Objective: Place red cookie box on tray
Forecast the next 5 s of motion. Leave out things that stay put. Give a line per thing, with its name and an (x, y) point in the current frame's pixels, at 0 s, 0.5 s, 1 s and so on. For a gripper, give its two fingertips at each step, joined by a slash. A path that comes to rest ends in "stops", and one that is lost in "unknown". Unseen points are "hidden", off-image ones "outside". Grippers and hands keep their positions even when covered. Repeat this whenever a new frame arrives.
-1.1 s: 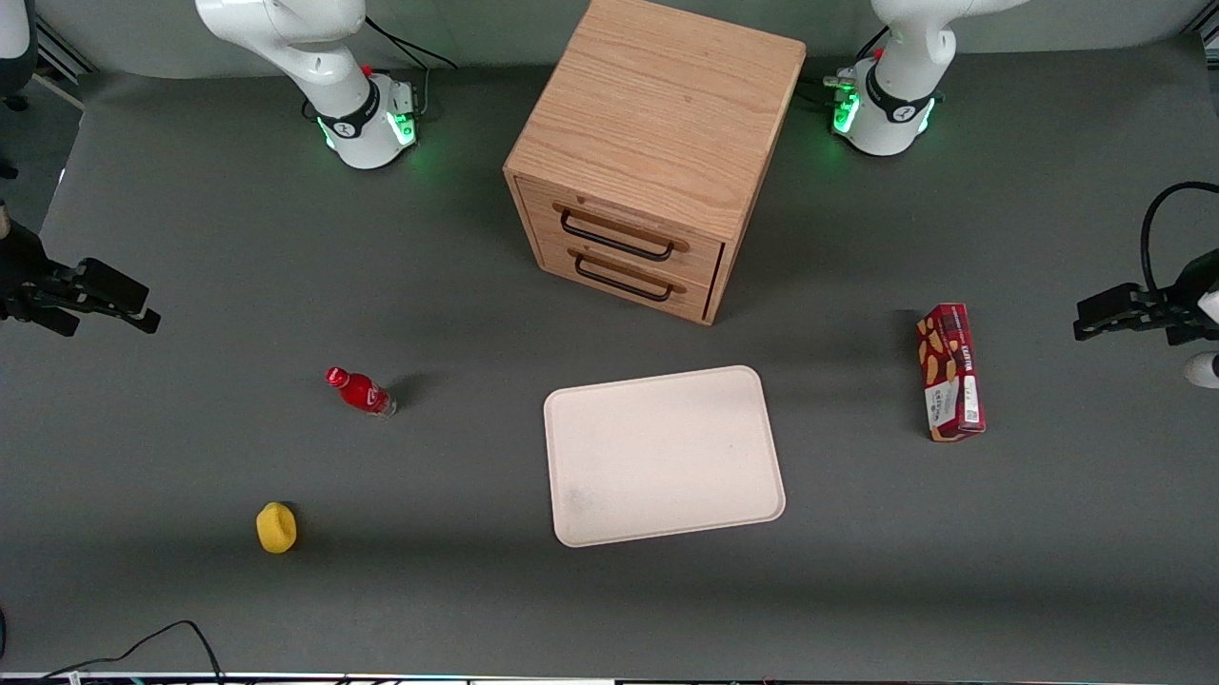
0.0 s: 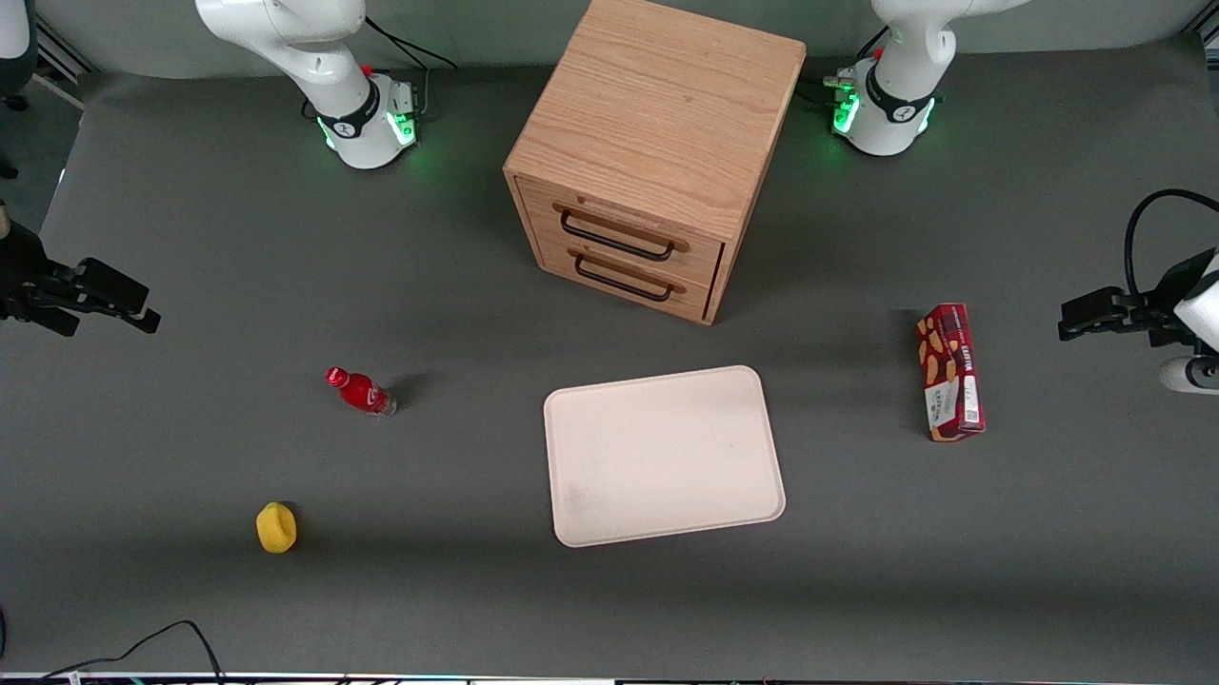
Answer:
red cookie box: (950, 371) (950, 371) (950, 371) (950, 371) (950, 371) (949, 370) (914, 378) (832, 398) (757, 417) (749, 430) (749, 434)
gripper: (1064, 332)/(1148, 338) (1060, 333)/(1143, 339) (1032, 351)/(1106, 355) (973, 356)/(1033, 359) (942, 363)/(993, 366) (952, 373)/(971, 374) (953, 383)/(957, 383) (839, 405)/(844, 404) (754, 423)/(758, 422) (751, 436)/(755, 435) (746, 446)/(787, 438)

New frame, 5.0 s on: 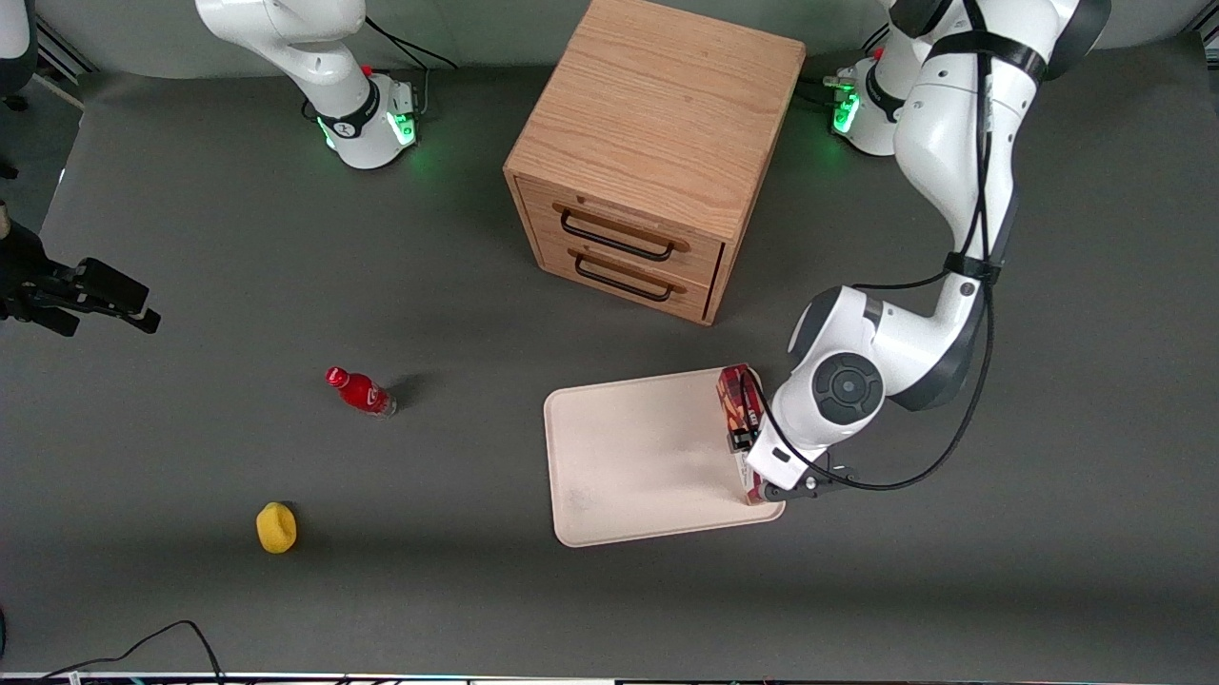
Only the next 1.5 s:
gripper: (746, 446)/(787, 438) (841, 422)/(904, 407) (977, 361)/(1051, 355) (1066, 334)/(1150, 327)

